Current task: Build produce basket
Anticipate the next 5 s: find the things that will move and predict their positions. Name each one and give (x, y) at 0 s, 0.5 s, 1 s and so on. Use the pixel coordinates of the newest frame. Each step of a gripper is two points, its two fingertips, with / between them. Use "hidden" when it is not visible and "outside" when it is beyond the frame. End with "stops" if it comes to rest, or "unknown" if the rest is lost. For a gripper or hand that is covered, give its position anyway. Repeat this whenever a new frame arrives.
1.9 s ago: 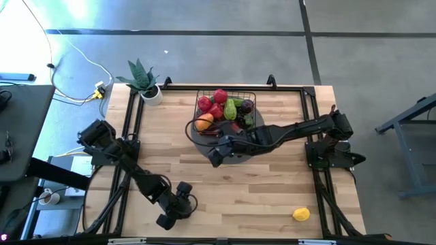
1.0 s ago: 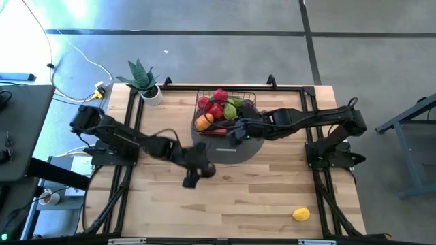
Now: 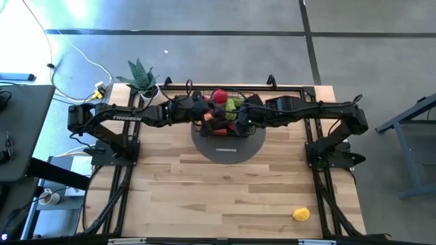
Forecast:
dark purple round fruit: (219, 114) (219, 113) (218, 113) (218, 114) (218, 116) (218, 117) (218, 118) (223, 125) stops
robot's left gripper: (219, 106)/(222, 118) (220, 111)/(223, 124) (216, 104)/(221, 116) (218, 109)/(222, 120) (218, 111)/(223, 122) (217, 113)/(221, 123) (218, 114)/(221, 125) (216, 111)/(221, 126) (206, 111)/(211, 125) (200, 108)/(204, 124) (198, 111)/(202, 126)
robot's right gripper: (238, 122)/(253, 114) (240, 119)/(255, 111) (241, 119)/(256, 112) (242, 121)/(257, 113) (242, 121)/(257, 113) (242, 121)/(257, 113) (242, 121)/(257, 113) (242, 121)/(257, 113) (241, 120)/(255, 113) (239, 130)/(252, 122) (251, 157)/(261, 144)

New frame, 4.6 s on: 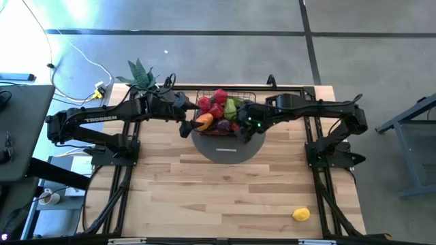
yellow lemon: (301, 214) (301, 214) (301, 214) (301, 214) hidden hidden hidden hidden (270, 203) (253, 179) (237, 146)
robot's left gripper: (200, 108)/(204, 123) (197, 112)/(201, 127) (199, 126)/(200, 142) (199, 136)/(200, 152) (198, 142)/(199, 158) (198, 143)/(199, 159) (198, 143)/(200, 159) (198, 142)/(200, 158) (201, 141)/(202, 157) (188, 130)/(187, 147) (175, 128)/(173, 145)
robot's right gripper: (240, 135)/(252, 126) (252, 162)/(262, 148) (267, 179)/(273, 161) (285, 197)/(282, 177) (300, 211)/(294, 191) (306, 222)/(300, 203) (305, 222)/(300, 204) (302, 216)/(300, 205) (280, 215)/(281, 208) (251, 184)/(254, 179) (232, 152)/(235, 148)

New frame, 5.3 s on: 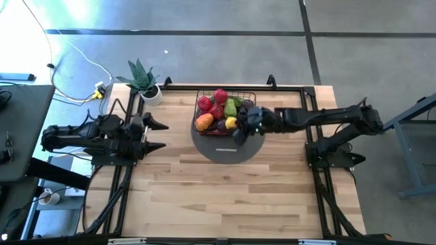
yellow lemon: (232, 123) (230, 111) (232, 117) (233, 124) (234, 129) stops
robot's right gripper: (229, 130)/(233, 125) (230, 115)/(235, 111) (236, 124)/(242, 120) (237, 128)/(247, 123) (234, 118)/(243, 111) (236, 115)/(244, 105) (263, 107)/(271, 96) (273, 123)/(277, 114) (274, 134)/(276, 124) (275, 140)/(276, 131) (275, 136)/(278, 128)

